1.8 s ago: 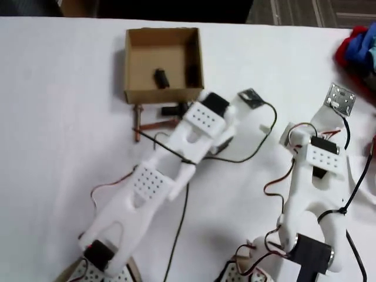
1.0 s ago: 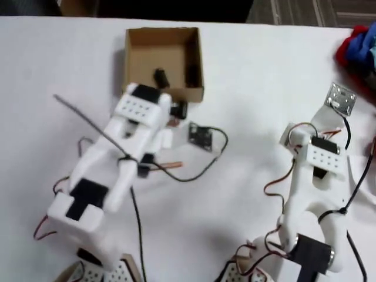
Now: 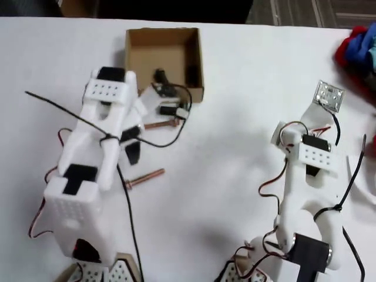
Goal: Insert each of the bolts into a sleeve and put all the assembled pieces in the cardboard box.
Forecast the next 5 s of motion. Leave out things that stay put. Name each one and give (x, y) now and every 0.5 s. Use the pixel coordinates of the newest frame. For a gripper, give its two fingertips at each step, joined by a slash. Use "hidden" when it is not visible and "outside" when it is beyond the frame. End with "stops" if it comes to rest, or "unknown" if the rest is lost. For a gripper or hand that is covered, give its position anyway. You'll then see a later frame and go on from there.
copper bolt: (145, 179) (145, 179) (146, 176) (147, 164) (148, 161) (149, 156) stops
left gripper: (133, 164)/(120, 152) (135, 190)/(121, 181) (137, 205)/(124, 200) (139, 183)/(126, 176) (137, 171)/(122, 165) (142, 155)/(124, 151) (152, 156)/(131, 149) (159, 155)/(135, 146) (161, 150)/(134, 143) (163, 145)/(132, 140) (162, 142)/(127, 138)

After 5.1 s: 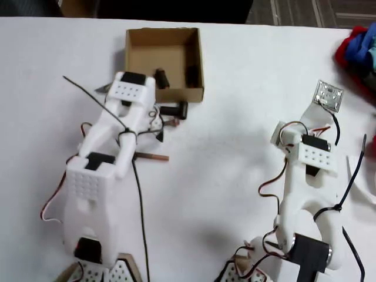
copper bolt: (149, 156) (149, 156) (144, 162) (137, 163) (135, 162) (136, 161) (135, 150) (135, 106) (151, 72) (179, 62) (184, 67)
black sleeve: hidden hidden hidden hidden hidden hidden hidden hidden (235, 127) (211, 121) (206, 114)
left gripper: (162, 142)/(127, 138) (161, 145)/(123, 145) (145, 157)/(129, 153) (139, 161)/(131, 157) (138, 159)/(132, 156) (139, 157)/(132, 154) (139, 144)/(132, 141) (139, 101)/(131, 100) (157, 74)/(147, 73) (185, 63)/(172, 59) (190, 68)/(178, 63)
right gripper: (288, 146)/(297, 149) (288, 146)/(297, 149) (288, 146)/(297, 149) (288, 146)/(297, 149) (288, 146)/(297, 149) (288, 146)/(297, 149) (286, 145)/(295, 148) (269, 140)/(279, 142) (229, 129)/(240, 127) (205, 123)/(217, 120) (200, 118)/(212, 114)

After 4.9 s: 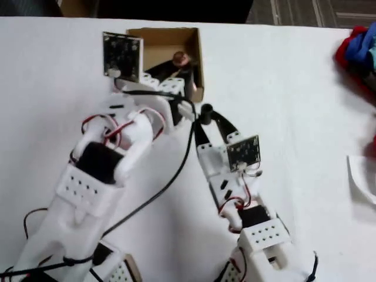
copper bolt: (182, 65) (194, 74) (196, 79) (199, 80) (201, 78) (203, 79) (205, 80) (204, 93) (203, 106) (207, 109) (206, 108)
left gripper: (187, 66)/(175, 62) (200, 75)/(189, 70) (202, 80)/(190, 77) (205, 81)/(193, 77) (207, 80)/(195, 76) (209, 81)/(197, 76) (211, 82)/(199, 77) (209, 95)/(198, 89) (207, 108)/(195, 100) (201, 107)/(187, 95) (152, 89)/(135, 84)

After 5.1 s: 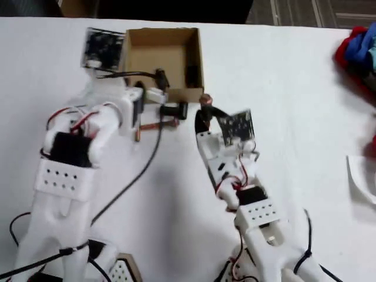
copper bolt: (206, 108) (199, 68) hidden hidden hidden hidden hidden hidden hidden hidden hidden
black sleeve: (206, 112) (199, 74) hidden hidden hidden hidden hidden hidden hidden hidden hidden
left gripper: (140, 84)/(122, 81) (99, 120)/(79, 119) (98, 128)/(79, 126) (96, 136)/(79, 134) stops
right gripper: (200, 113)/(212, 109) (193, 77)/(205, 74) (186, 62)/(197, 60) (178, 47)/(189, 46) (175, 52)/(186, 50) (176, 60)/(187, 59) (177, 63)/(189, 61) (180, 74)/(194, 71) (170, 106)/(184, 102) (173, 114)/(188, 110) (178, 113)/(190, 110)

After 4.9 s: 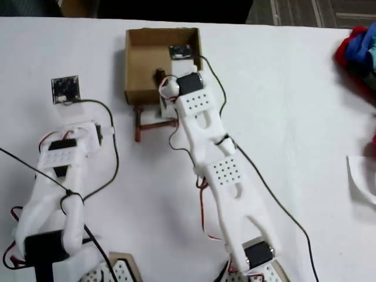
black sleeve: hidden (196, 110) (195, 111) (193, 111) (207, 114) (221, 117) (235, 120) hidden (256, 150) stops
left gripper: (96, 135)/(79, 133) (96, 135)/(79, 133) (96, 135)/(79, 133) (96, 135)/(79, 133) (102, 136)/(85, 134) (108, 137)/(91, 134) (114, 138)/(98, 135) (157, 127)/(146, 115) (163, 129)/(154, 115) (166, 130)/(157, 116) (167, 130)/(159, 117)
right gripper: (176, 113)/(188, 110) (186, 111)/(197, 109) (189, 111)/(200, 109) (188, 112)/(199, 109) (202, 114)/(212, 112) (216, 117)/(226, 115) (230, 119)/(240, 118) (250, 145)/(261, 145) (251, 150)/(261, 150) stops

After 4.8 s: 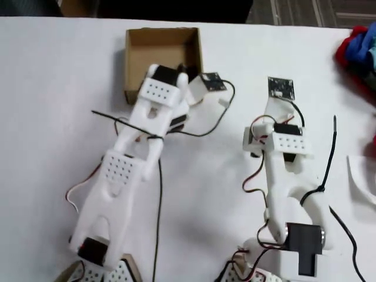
black sleeve: (256, 150) (256, 150) (256, 150) (256, 150) (256, 150) (257, 150) (257, 150) (258, 150) (256, 147) (252, 143) (249, 138)
left gripper: (167, 130)/(159, 116) (167, 130)/(160, 118) (166, 129)/(161, 119) (168, 130)/(161, 120) (170, 133)/(161, 121) (170, 130)/(161, 119) (170, 125)/(162, 115) (169, 120)/(163, 112) (167, 101)/(159, 95) (165, 80)/(155, 74) (164, 58)/(151, 53)
right gripper: (251, 150)/(261, 150) (251, 150)/(261, 150) (251, 150)/(261, 150) (251, 150)/(261, 150) (251, 150)/(261, 150) (251, 150)/(262, 151) (252, 150)/(263, 151) (253, 150)/(264, 151) (250, 146)/(261, 147) (247, 141)/(258, 141) (243, 136)/(256, 136)

